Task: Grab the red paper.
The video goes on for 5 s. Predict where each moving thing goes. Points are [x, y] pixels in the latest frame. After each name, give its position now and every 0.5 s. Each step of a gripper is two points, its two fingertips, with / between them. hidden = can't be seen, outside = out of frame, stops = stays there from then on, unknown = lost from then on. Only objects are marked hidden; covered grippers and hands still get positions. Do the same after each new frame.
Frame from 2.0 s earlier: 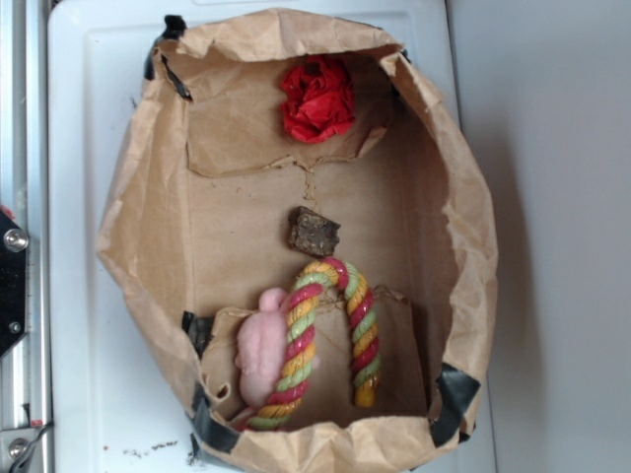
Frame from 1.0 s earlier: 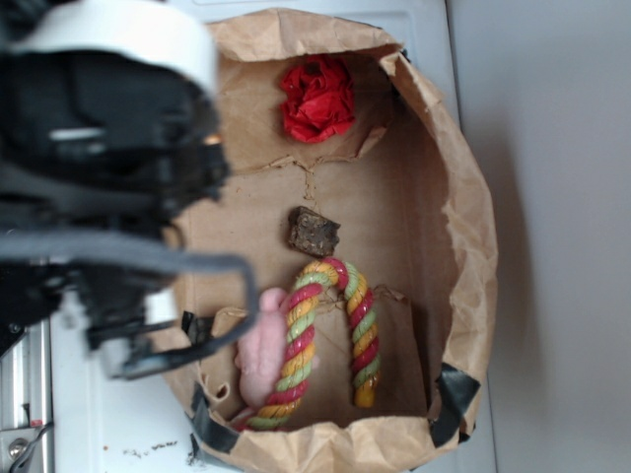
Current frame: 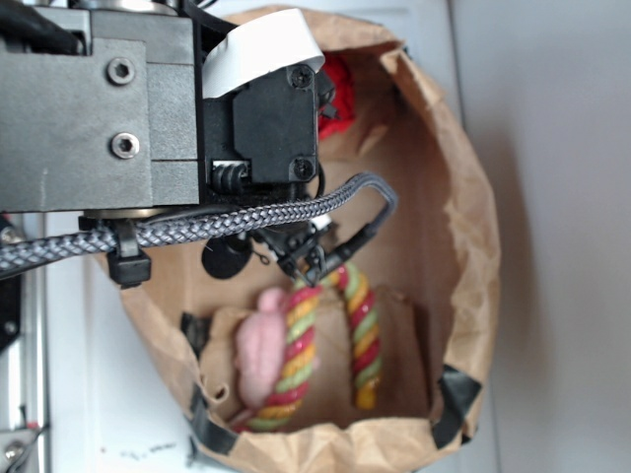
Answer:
black robot gripper: [256, 202]/[286, 123] [279, 212]/[307, 135] [301, 222]/[328, 148] [306, 200]/[330, 130] [327, 164]/[353, 99] [327, 146]/[355, 84] [314, 141]/[341, 80] [299, 138]/[328, 77] stops

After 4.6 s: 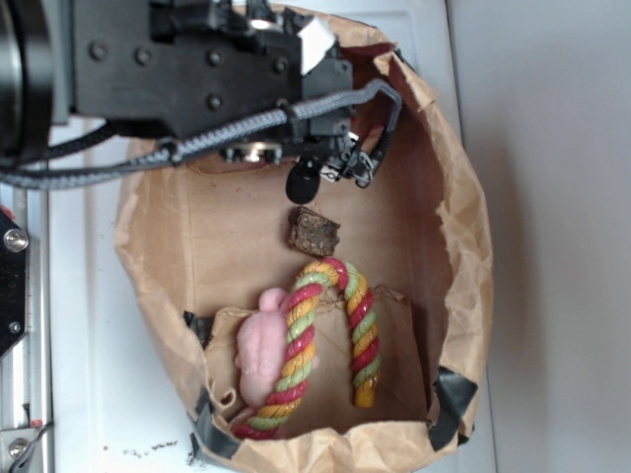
black robot gripper: [298, 139]/[327, 78] [294, 141]/[324, 79] [278, 153]/[305, 87] [266, 155]/[293, 89] [267, 149]/[294, 84] [280, 141]/[308, 78] [272, 151]/[300, 85] [266, 151]/[294, 85] [269, 140]/[296, 76] [271, 139]/[298, 75] [279, 136]/[306, 73]

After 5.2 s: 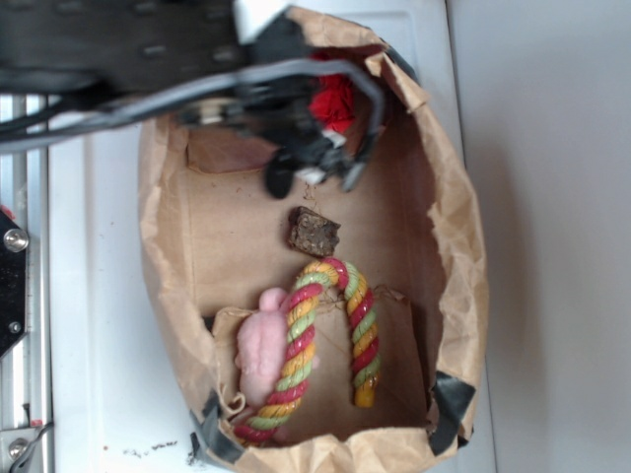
black robot gripper: [282, 135]/[310, 72] [287, 140]/[315, 76] [292, 146]/[321, 80] [297, 150]/[326, 84] [304, 150]/[332, 87] [301, 148]/[329, 88] [283, 148]/[309, 91] [296, 149]/[323, 92] [332, 147]/[361, 88] [345, 144]/[373, 87] [353, 138]/[382, 83]

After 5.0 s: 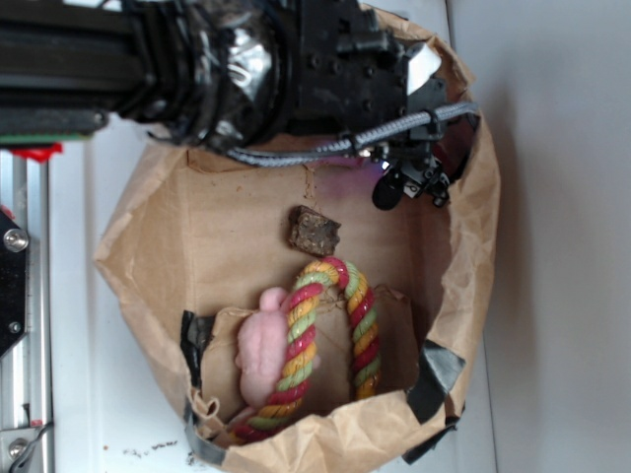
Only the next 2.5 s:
black robot gripper: [353, 138]/[382, 83] [361, 133]/[386, 83] [363, 124]/[380, 91] [342, 128]/[359, 97] [327, 151]/[347, 122] [344, 180]/[370, 157]

